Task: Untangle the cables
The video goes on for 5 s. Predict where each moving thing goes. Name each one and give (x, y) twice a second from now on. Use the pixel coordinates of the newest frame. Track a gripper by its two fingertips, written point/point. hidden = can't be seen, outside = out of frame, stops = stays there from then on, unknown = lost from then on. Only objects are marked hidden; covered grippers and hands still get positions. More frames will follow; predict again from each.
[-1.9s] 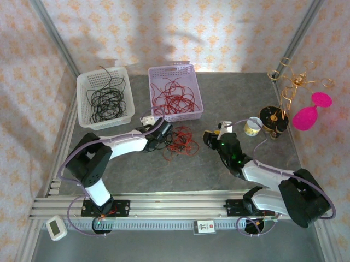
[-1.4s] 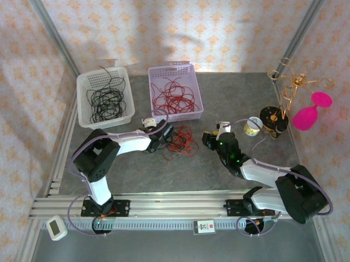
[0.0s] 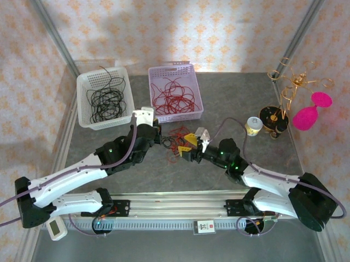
black cable: (168, 141) (167, 139) (165, 128) (168, 111) (153, 129) (150, 99) (126, 85) (108, 93) (106, 100) stops
red cable: (179, 142) (180, 146) (177, 149) (173, 147) (173, 145) stops
red cable: (177, 150) (178, 151) (175, 152) (170, 154) (171, 155) stops
robot's left gripper: (154, 118)/(154, 118) (161, 114)/(161, 114) (158, 100)/(158, 100) (141, 70)/(142, 70) (122, 40)/(122, 40) (117, 26)/(117, 26) (101, 26)/(101, 26) (73, 37)/(73, 37) (88, 68)/(88, 68) (98, 93)/(107, 90) (104, 97)/(115, 93)
robot's right gripper: (179, 147)/(185, 138) (155, 131)/(158, 124) (160, 133)/(162, 131) (168, 146)/(171, 143) (173, 146)/(177, 144) (175, 136)/(180, 132) (182, 145)/(187, 140) (181, 146)/(187, 141) (181, 146)/(186, 141) (180, 146)/(186, 142) (174, 136)/(181, 132)

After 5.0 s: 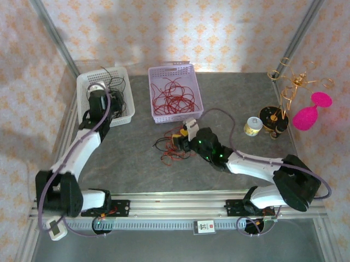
black cable: (174, 152) (174, 152) (174, 152) (174, 152) (174, 152) (174, 152) (176, 151) (178, 148) (179, 141) stops
black cable: (166, 144) (166, 144) (166, 144) (166, 144) (166, 144) (166, 144) (167, 144) (169, 143) (173, 141) (172, 142) (171, 143)
red cable: (178, 138) (178, 138) (178, 138) (178, 138) (178, 138) (178, 138) (179, 138) (180, 138) (185, 138) stops
red cable: (173, 153) (173, 153) (173, 153) (173, 153) (173, 153) (173, 153) (174, 153) (176, 152) (179, 147) (176, 149) (176, 149)
robot's left gripper: (104, 98)/(116, 94) (132, 127)/(141, 126) (141, 135)/(149, 135) (142, 135)/(150, 136) (142, 135)/(150, 136) (143, 135)/(150, 136) (143, 135)/(150, 136) (147, 136)/(153, 138) (166, 139)/(171, 145) (168, 123)/(175, 130) (166, 117)/(174, 126)
robot's right gripper: (174, 136)/(181, 132) (176, 131)/(185, 128) (176, 137)/(185, 135) (175, 140)/(183, 138) (184, 142)/(190, 140) (189, 154)/(195, 153) (189, 151)/(191, 151) (191, 142)/(191, 142) (185, 123)/(185, 123) (183, 127)/(183, 127) (184, 128)/(184, 128)

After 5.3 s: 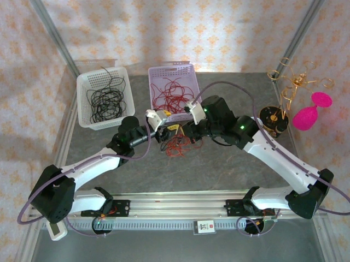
black cable: (176, 140) (175, 137) (176, 128) (170, 109) (142, 91) (115, 93) (116, 97) (115, 96) (115, 87) (114, 91) (113, 96)
robot's left gripper: (170, 114)/(178, 124) (171, 118)/(171, 118) (170, 113)/(171, 113) (163, 94)/(163, 95) (120, 65)/(120, 65) (90, 78)/(90, 78) (96, 91)/(96, 90) (92, 95)/(102, 88) (89, 83)/(104, 74) (89, 89)/(100, 83) (94, 98)/(112, 95)
robot's right gripper: (183, 128)/(183, 128) (182, 122)/(182, 121) (177, 114)/(182, 112) (175, 124)/(182, 122) (189, 138)/(197, 135) (191, 139)/(199, 137) (191, 140)/(199, 137) (191, 139)/(198, 136) (187, 135)/(194, 133) (194, 145)/(201, 144) (182, 131)/(189, 130)

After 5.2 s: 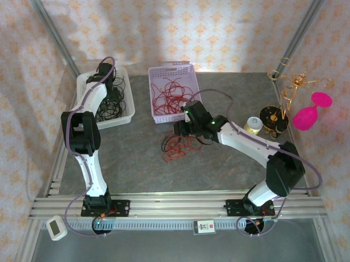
red cable: (183, 139) (183, 139) (183, 139) (183, 138) (183, 131) (182, 128) (180, 124) (175, 117) (171, 106) (166, 96) (171, 78)
robot's left gripper: (93, 98)/(110, 97) (103, 103)/(120, 99) (103, 102)/(119, 96) (107, 109)/(120, 105) (126, 104)/(138, 103) (164, 111)/(173, 120) (173, 116)/(178, 120) (174, 107)/(175, 107) (168, 109)/(168, 109) (161, 91)/(161, 91) (160, 72)/(160, 72)
robot's right gripper: (176, 129)/(184, 128) (193, 133)/(200, 132) (189, 144)/(197, 142) (188, 148)/(192, 147) (192, 134)/(192, 134) (188, 118)/(188, 118) (185, 121)/(185, 121) (169, 123)/(175, 119) (182, 104)/(189, 104) (190, 107)/(194, 107) (194, 116)/(201, 116)

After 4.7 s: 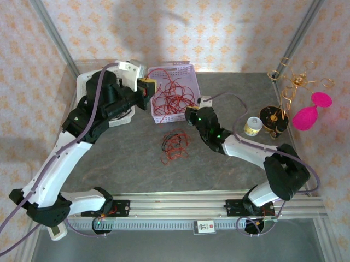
black cable: (171, 142) (171, 142) (171, 142) (171, 142) (173, 140) (175, 141) (173, 144) (175, 141) (176, 135) (177, 127) (173, 130)
red cable: (164, 92) (175, 75) (177, 83) (175, 98) stops
red cable: (176, 143) (176, 143) (176, 143) (176, 143) (178, 140) (178, 137) (175, 141) (176, 138) (175, 128) (171, 108) (172, 103)
red cable: (174, 152) (174, 152) (174, 152) (174, 152) (177, 150) (180, 148) stops
robot's left gripper: (155, 82)/(155, 82) (162, 62)/(162, 62) (172, 72)/(172, 72) (162, 83)/(173, 84) (147, 105)/(158, 108) (167, 115)/(175, 123) (177, 123)/(177, 123) (178, 121)/(178, 122) (173, 109)/(173, 109) (165, 91)/(165, 91) (170, 92)/(170, 92)
robot's right gripper: (189, 108)/(194, 108) (198, 120)/(206, 121) (195, 135)/(203, 135) (187, 140)/(193, 141) (189, 131)/(189, 131) (184, 118)/(184, 118) (183, 120)/(183, 120) (183, 116)/(190, 115) (186, 119)/(193, 119) (200, 135)/(208, 136) (172, 125)/(180, 118)

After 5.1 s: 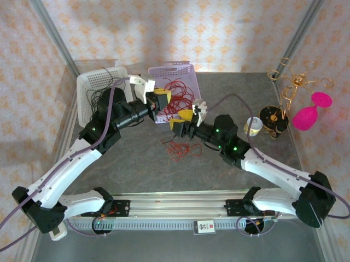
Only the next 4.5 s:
black cable: (172, 131) (163, 137) (154, 143) stops
red cable: (173, 103) (174, 91) (175, 79) (177, 86) (179, 93) (179, 95) stops
red cable: (180, 150) (178, 151) (175, 153) (175, 153) (175, 153) (175, 152) (176, 149) (181, 143) (183, 138) (183, 135)
robot's left gripper: (170, 92)/(170, 92) (171, 92)/(171, 92) (169, 76)/(169, 76) (169, 67)/(170, 67) (171, 87)/(177, 86) (156, 85)/(166, 86) (153, 107)/(162, 109) (167, 108)/(175, 115) (179, 113)/(184, 116) (187, 116)/(187, 116)
robot's right gripper: (171, 120)/(179, 113) (166, 122)/(172, 118) (182, 137)/(187, 135) (198, 133)/(208, 132) (202, 146)/(211, 146) (198, 150)/(205, 149) (200, 135)/(200, 135) (202, 111)/(202, 111) stops

